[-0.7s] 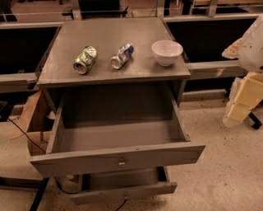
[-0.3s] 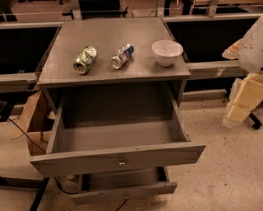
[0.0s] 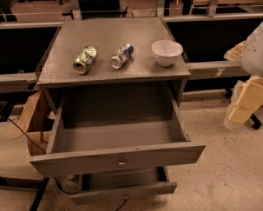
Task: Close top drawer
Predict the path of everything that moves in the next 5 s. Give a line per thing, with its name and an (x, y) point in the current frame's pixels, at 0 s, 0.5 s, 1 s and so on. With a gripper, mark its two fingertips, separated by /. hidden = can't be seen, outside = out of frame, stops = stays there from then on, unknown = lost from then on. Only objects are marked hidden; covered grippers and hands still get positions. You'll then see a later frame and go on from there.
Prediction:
grey wooden drawer: (118, 130) (118, 130) (118, 130) (118, 130) (118, 130) (118, 130) (118, 129) (118, 126) (118, 124) (118, 121) (117, 115)
robot gripper with yellow fingers: (225, 57)/(229, 126) (219, 92)/(218, 149) (209, 123)/(207, 162) (198, 153)/(196, 169) (188, 166)/(186, 173) (178, 162)/(176, 167) (174, 157)/(173, 161) (173, 152)/(172, 155) (172, 147)/(171, 150) (172, 141)/(171, 144) (170, 136)/(168, 139)

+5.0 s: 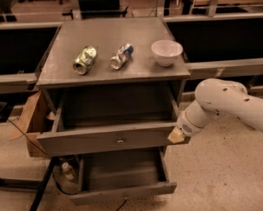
grey wooden drawer: (117, 115) (117, 111) (117, 108) (117, 105) (117, 103) (116, 101) (116, 99) (116, 96) (116, 95) stops
robot gripper with yellow fingers: (170, 136)/(168, 139) (167, 129)/(165, 132) (165, 124)/(163, 128) (163, 121)/(162, 124) (161, 116)/(160, 120) (160, 113)/(159, 116) (159, 110)/(157, 113) (156, 105)/(155, 107) (154, 101)/(152, 103) (152, 100)/(150, 102) (151, 100)/(150, 103)

